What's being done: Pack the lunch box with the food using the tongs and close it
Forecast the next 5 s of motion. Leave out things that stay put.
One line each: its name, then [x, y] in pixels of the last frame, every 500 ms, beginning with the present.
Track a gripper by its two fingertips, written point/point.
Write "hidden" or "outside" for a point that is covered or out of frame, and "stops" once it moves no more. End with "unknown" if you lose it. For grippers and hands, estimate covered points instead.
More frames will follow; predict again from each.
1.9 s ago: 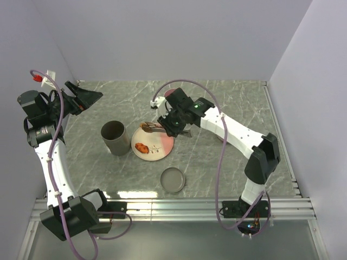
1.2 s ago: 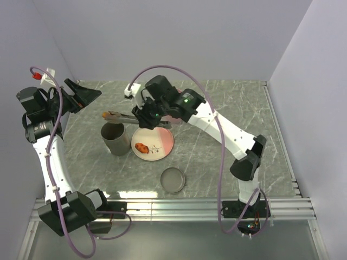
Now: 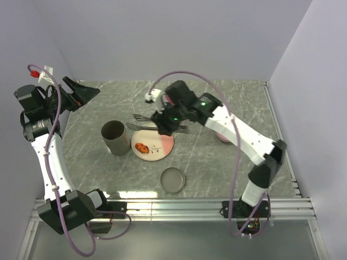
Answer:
metal tongs: [157, 125] [170, 141] [167, 145] [160, 146] [159, 147] [159, 142] [158, 126] [146, 121] [140, 126] [140, 127] [160, 121]
orange chicken wing: [142, 148] [142, 148] [142, 148] [142, 148] [142, 147] [139, 140] [132, 120] [117, 116] hidden hidden hidden
robot's right gripper: [159, 133]/[163, 125] [173, 149]/[177, 141] [168, 153]/[173, 144] [162, 155]/[167, 146] [161, 154]/[165, 147] [162, 151]/[166, 146] [162, 133]/[166, 127] [146, 126]/[150, 120] [141, 136]/[144, 130] [138, 136]/[142, 128] [165, 127]/[169, 119]

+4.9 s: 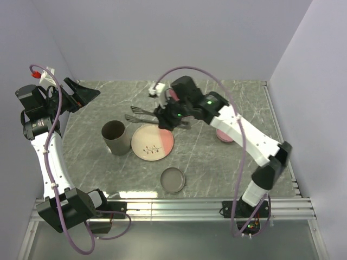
metal tongs: [158, 120] [171, 133] [169, 137] [167, 141] stops
robot's left gripper: [88, 98]/[98, 91] [88, 98]/[99, 91] [88, 98]/[99, 91] [88, 98]/[99, 91] [88, 98]/[99, 91] [88, 98]/[99, 92] [88, 98]/[99, 92] [89, 98]/[99, 93] [93, 100]/[103, 97] [94, 102]/[104, 100] [95, 102]/[105, 101]
robot's right gripper: [159, 127]/[163, 119] [176, 139]/[178, 132] [171, 143]/[174, 136] [171, 149]/[174, 141] [172, 149]/[175, 139] [172, 152]/[174, 138] [171, 150]/[174, 135] [176, 142]/[179, 123] [187, 183]/[181, 165] [181, 188]/[176, 181] [181, 190]/[176, 183]

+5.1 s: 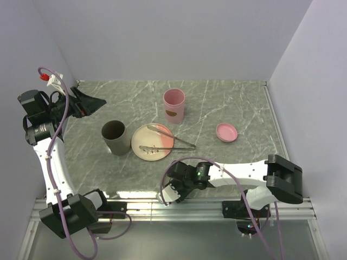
grey lid: [176, 181] [174, 181] [174, 181] [172, 176] [153, 115] [148, 102] [135, 100] [129, 100] [124, 97] [124, 98] [121, 102]
robot's left gripper: [95, 102]/[105, 101] [95, 102]/[105, 100] [95, 103]/[105, 101] [97, 105]/[106, 104] [103, 106]/[109, 107] [120, 107]/[118, 105] [121, 97]/[117, 95] [121, 96]/[116, 94] [120, 96]/[115, 94] [117, 95]/[117, 95] [116, 91]/[116, 91]
robot's right gripper: [181, 190]/[176, 184] [185, 193]/[180, 187] [184, 193]/[181, 188] [177, 186]/[177, 186] [151, 129]/[151, 129] [144, 118]/[144, 118] [128, 117]/[128, 117] [121, 115]/[121, 115] [116, 112]/[116, 112] [115, 114]/[116, 112] [131, 120]/[140, 100]

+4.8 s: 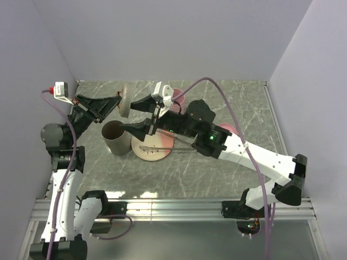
grey lid: [125, 101] [113, 105] [112, 122] [113, 125] [113, 128] [114, 130] [114, 131] [114, 131] [114, 131] [114, 131] [117, 137]
grey cylindrical lunch box: [116, 138] [116, 138] [116, 138] [116, 138] [116, 138] [116, 138] [116, 138] [116, 138] [116, 138] [116, 139] [120, 145]
robot's left gripper: [119, 96]/[119, 96] [108, 100]/[108, 100] [108, 118]/[109, 118] [111, 127]/[111, 127] [112, 125]/[112, 125] [112, 126]/[112, 126] [113, 127]/[114, 127] [110, 126]/[117, 129] [109, 106]/[115, 108] [109, 116]/[113, 115] [114, 133]/[117, 132]
robot's right gripper: [119, 124]/[127, 105] [157, 116]/[169, 99] [192, 123]/[205, 111] [193, 124]/[205, 111] [192, 124]/[204, 112] [192, 125]/[204, 113] [191, 125]/[203, 113] [191, 125]/[203, 113] stops

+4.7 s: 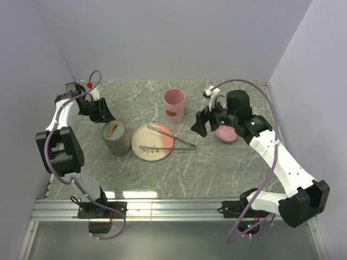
grey lid: [114, 132] [120, 142] [127, 153] [128, 155] [128, 155] [133, 156] [150, 159] [165, 160] [168, 159] stops
grey cylindrical lunch box: [117, 139] [123, 149] [129, 160] [130, 162] [130, 162] [135, 163] [151, 166] [165, 167] [168, 166] stops
robot's left gripper: [112, 121]/[115, 120] [116, 140]/[119, 139] [127, 144]/[130, 144] [106, 131]/[110, 133] [106, 156]/[107, 163] [119, 159]/[119, 166] [138, 157]/[137, 164] [154, 155]/[154, 162] [149, 145]/[150, 155] [162, 149]/[164, 162] [167, 151]/[170, 163]
robot's right gripper: [192, 128]/[203, 116] [191, 128]/[203, 116] [191, 129]/[202, 116] [192, 130]/[203, 117] [192, 130]/[203, 118] [192, 130]/[204, 118] [192, 131]/[204, 118] [193, 131]/[204, 119] [198, 131]/[210, 119] [209, 130]/[224, 121] [216, 135]/[231, 126]

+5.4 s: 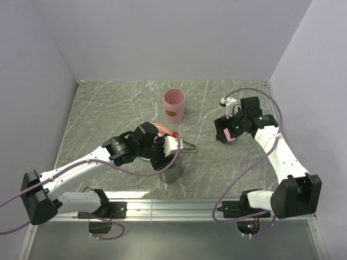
pink lid: [227, 132] [227, 132] [227, 132] [230, 135] [218, 106] [206, 93] [197, 89] [192, 93] [187, 94] stops
robot's left gripper: [170, 152]/[172, 165] [174, 127]/[179, 143] [162, 107]/[169, 118] [156, 110]/[164, 116] [155, 107]/[163, 112] [157, 102]/[161, 103] [158, 95]/[159, 100] [168, 92]/[169, 97] [173, 90]/[175, 93] [177, 90]/[179, 93] [181, 89]/[183, 91]
robot's right gripper: [217, 138]/[231, 130] [219, 143]/[230, 135] [220, 143]/[229, 135] [222, 142]/[223, 141] [213, 118]/[213, 118] [202, 95]/[202, 95] [197, 89]/[197, 89] [189, 90]/[189, 90] stops

